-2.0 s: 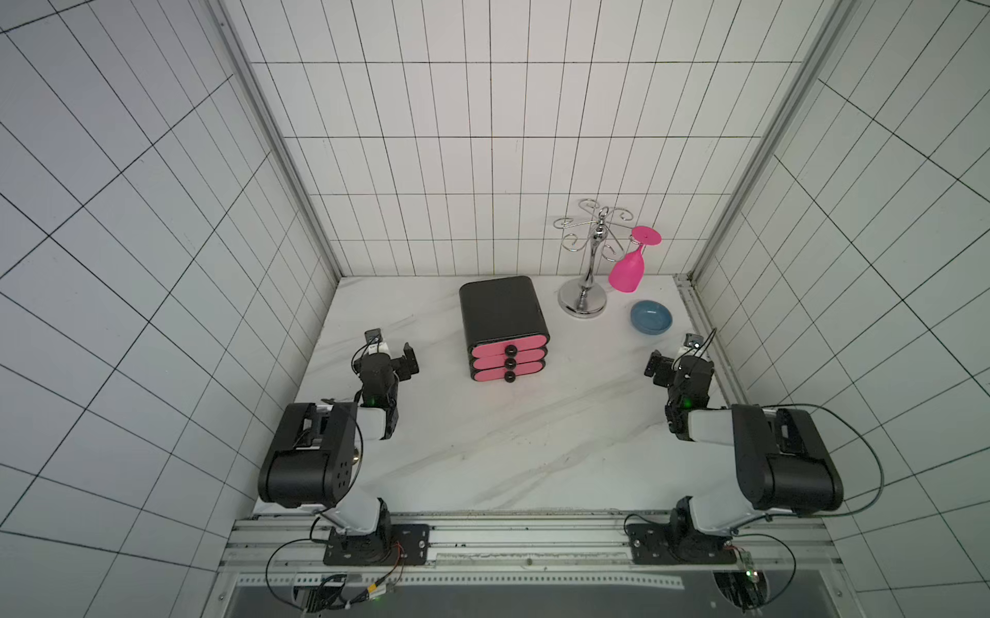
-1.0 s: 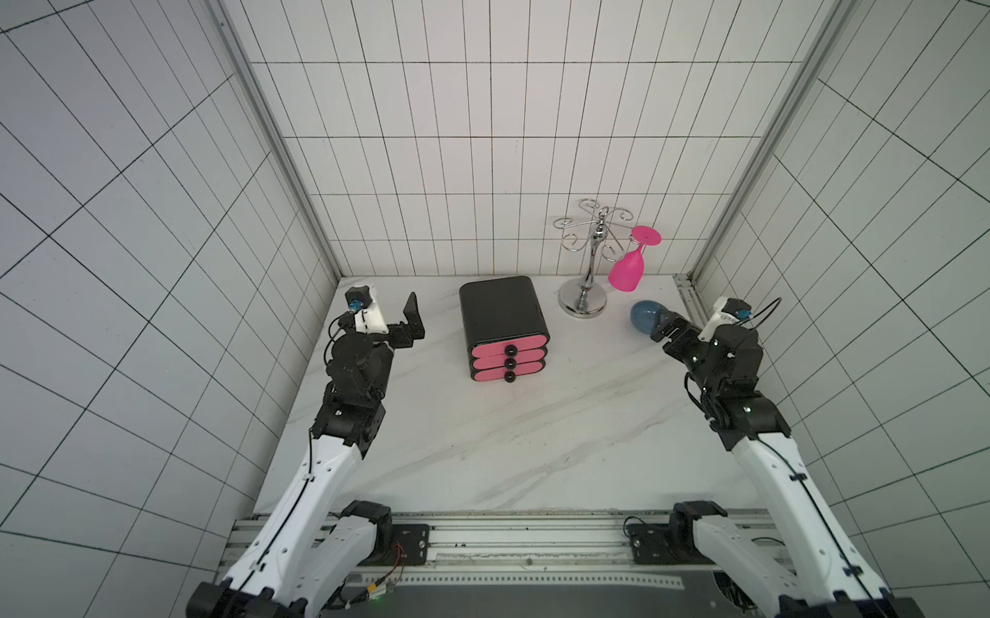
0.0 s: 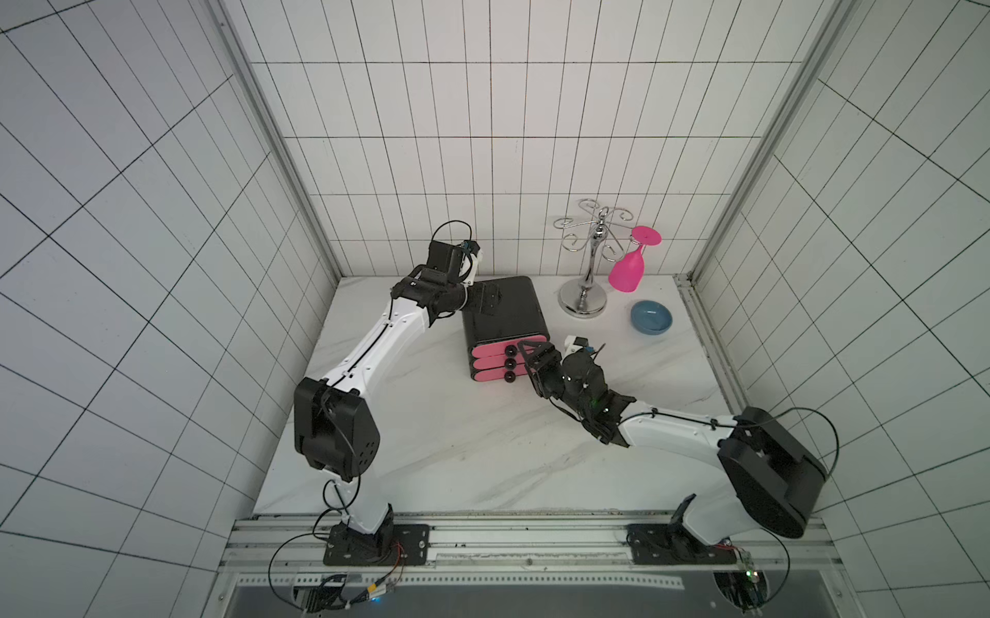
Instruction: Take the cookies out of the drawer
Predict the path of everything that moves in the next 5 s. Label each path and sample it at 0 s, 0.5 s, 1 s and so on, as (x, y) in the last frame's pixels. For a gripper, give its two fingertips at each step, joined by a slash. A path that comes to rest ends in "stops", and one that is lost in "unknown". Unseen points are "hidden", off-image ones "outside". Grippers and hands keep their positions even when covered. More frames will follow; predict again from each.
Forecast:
pink drawer with black knob: (509, 343) (509, 343) (509, 343) (509, 343) (511, 355) (512, 365) stops
yellow cookie packet: hidden hidden hidden hidden (531, 347) (534, 366) stops
yellow cookie packet: hidden hidden hidden hidden (509, 351) (512, 369) stops
yellow cookie packet: hidden hidden hidden hidden (489, 353) (491, 368) stops
robot's left gripper: (468, 292)/(502, 298) (469, 307)/(501, 312) (467, 309)/(499, 314) (467, 310)/(498, 315) (469, 310)/(500, 316) (470, 311)/(501, 315) (470, 311)/(501, 315) (469, 311)/(501, 314) (444, 292)/(478, 289) (425, 397)/(457, 381) (467, 420)/(488, 397)
robot's right gripper: (518, 343)/(525, 364) (507, 344)/(511, 360) (504, 346)/(507, 357) (506, 346)/(509, 354) (507, 372)/(510, 380) (509, 390)/(513, 398) (509, 388)/(518, 405) (521, 391)/(535, 409) (533, 362)/(555, 376) (522, 362)/(551, 364) (523, 361)/(551, 363)

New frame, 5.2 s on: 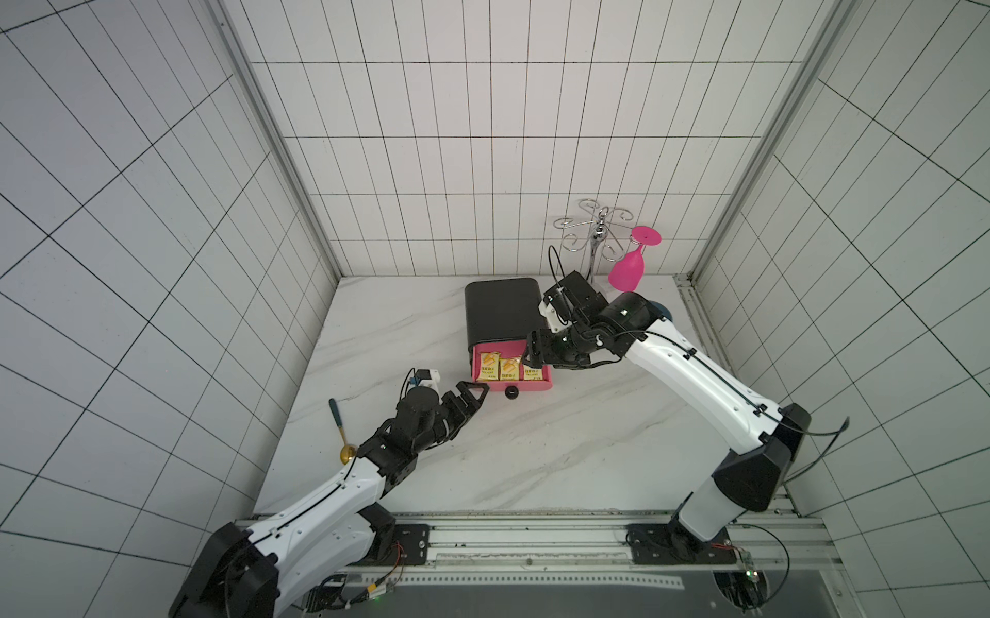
yellow cookie packet: (532, 369) (534, 366) (534, 366) (534, 366) (535, 367) (536, 368) (537, 368) (571, 358) (619, 374) (633, 388) (630, 388)
robot's left gripper: (468, 409)/(486, 386) (474, 399)/(489, 380) (462, 399)/(479, 377) (473, 384)/(489, 363) (481, 383)/(495, 365) stops
robot's right gripper: (523, 360)/(551, 362) (525, 359)/(552, 360) (520, 367)/(545, 367) (525, 366)/(549, 367) (526, 370)/(548, 369) (526, 373)/(547, 371) (533, 371)/(547, 369) (545, 353)/(560, 352) (628, 379)/(643, 381) (625, 382)/(651, 386) (546, 345)/(572, 344)

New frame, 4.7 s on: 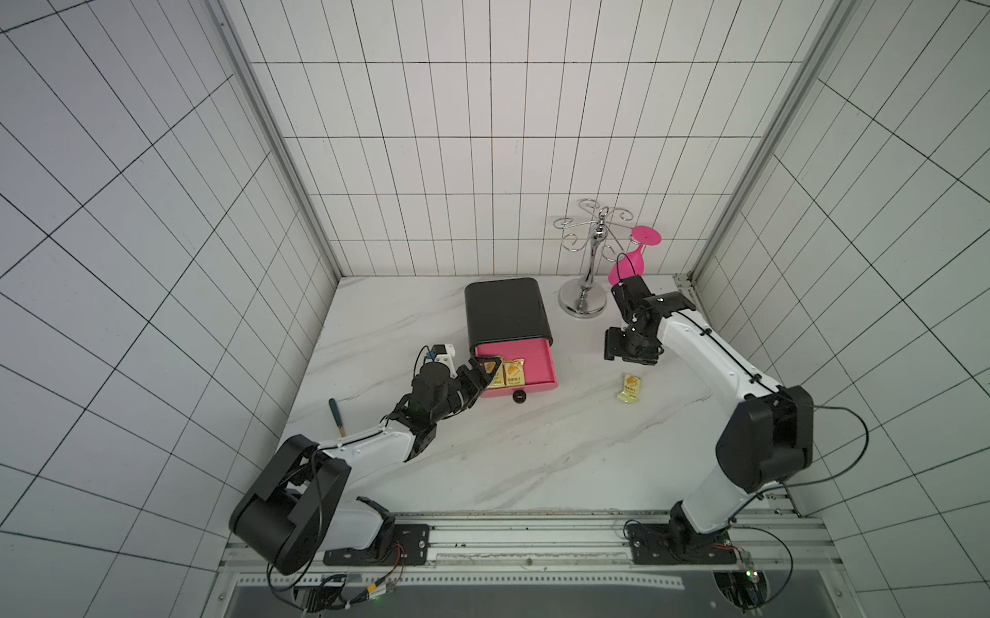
yellow cookie packet: (514, 372) (514, 372) (514, 372) (514, 372) (514, 372) (516, 369) (520, 366) (566, 349) (605, 367) (601, 379) (600, 380)
robot's right gripper: (605, 356)/(632, 359) (528, 360)/(553, 358) (511, 378)/(536, 374) (507, 384)/(532, 380) (506, 382)/(527, 377) (514, 370)/(525, 369) (520, 362)/(526, 361) (551, 347)/(557, 347) (610, 375)/(616, 377) (600, 370)/(611, 378) (603, 356)/(621, 367)

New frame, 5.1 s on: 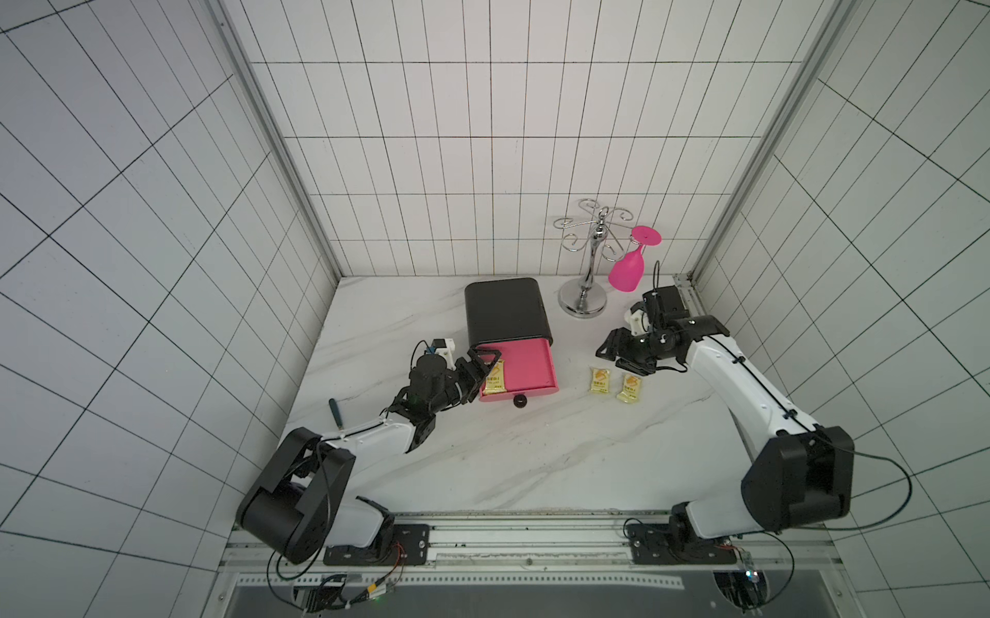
yellow cookie packet: (493, 375) (493, 377) (496, 379) (496, 379) (495, 377) (495, 377) (495, 379) (495, 382) (496, 382) (526, 372) (583, 355)
robot's right gripper: (594, 354)/(613, 364) (539, 364)/(559, 368) (521, 365)/(540, 369) (508, 368)/(527, 370) (496, 384)/(516, 384) (503, 383)/(521, 382) (503, 377)/(518, 377) (500, 374)/(509, 374) (502, 373)/(502, 373) (521, 361)/(522, 361) (597, 349)/(598, 350)

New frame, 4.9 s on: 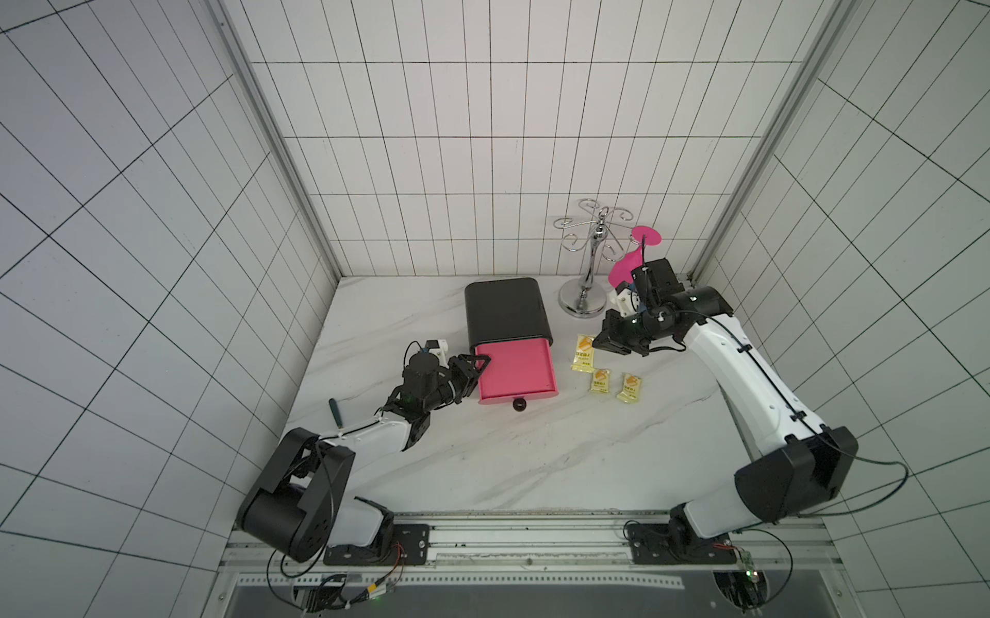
pink drawer with black knob: (515, 371) (515, 370) (515, 370) (515, 369) (515, 369) (515, 366) (513, 357) (511, 349) (507, 341) stops
robot's left gripper: (484, 368)/(488, 358) (484, 367)/(489, 357) (484, 367)/(489, 357) (485, 366)/(490, 355) (486, 365)/(490, 354) (488, 366)/(494, 351) (470, 375)/(482, 352) (461, 353)/(477, 330) (468, 345)/(485, 323) (476, 397)/(491, 376) (493, 396)/(499, 375)
robot's right gripper: (592, 345)/(593, 346) (592, 361)/(593, 362) (595, 355)/(603, 360) (551, 399)/(551, 400) (537, 396)/(538, 396) (533, 390)/(533, 391) (530, 377)/(531, 378) (523, 356)/(524, 357) (516, 344)/(517, 345) (539, 343)/(551, 352) (539, 315)/(556, 323)

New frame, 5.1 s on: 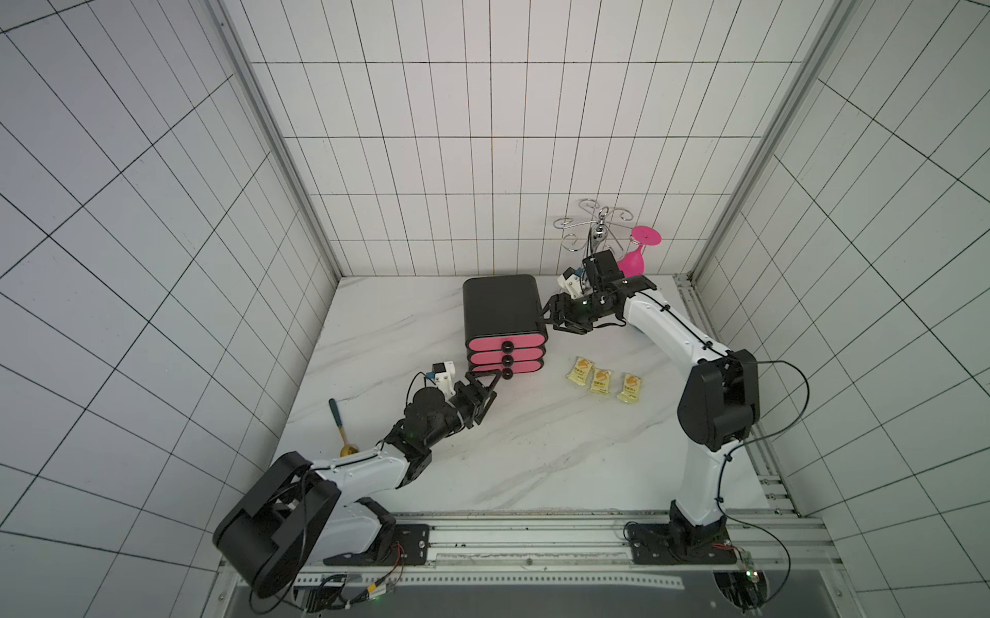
pink drawer with black knob: (506, 354) (498, 354) (497, 354) (497, 354) (495, 354) (494, 350) (492, 355) (489, 368) stops
robot's left gripper: (494, 392)/(500, 372) (498, 385)/(503, 368) (492, 374)/(497, 360) (496, 375)/(503, 363) (494, 366)/(500, 355) (495, 359)/(498, 352) (492, 367)/(495, 361) (483, 395)/(487, 389) (482, 400)/(487, 392) (476, 405)/(489, 388) (471, 407)/(486, 388)
robot's right gripper: (536, 320)/(553, 327) (523, 329)/(539, 334) (522, 330)/(537, 335) (522, 330)/(537, 335) (523, 329)/(535, 334) (524, 329)/(534, 332) (525, 329)/(534, 332) (526, 330)/(534, 333) (526, 330)/(534, 333) (525, 329)/(537, 334) (532, 322)/(549, 330)

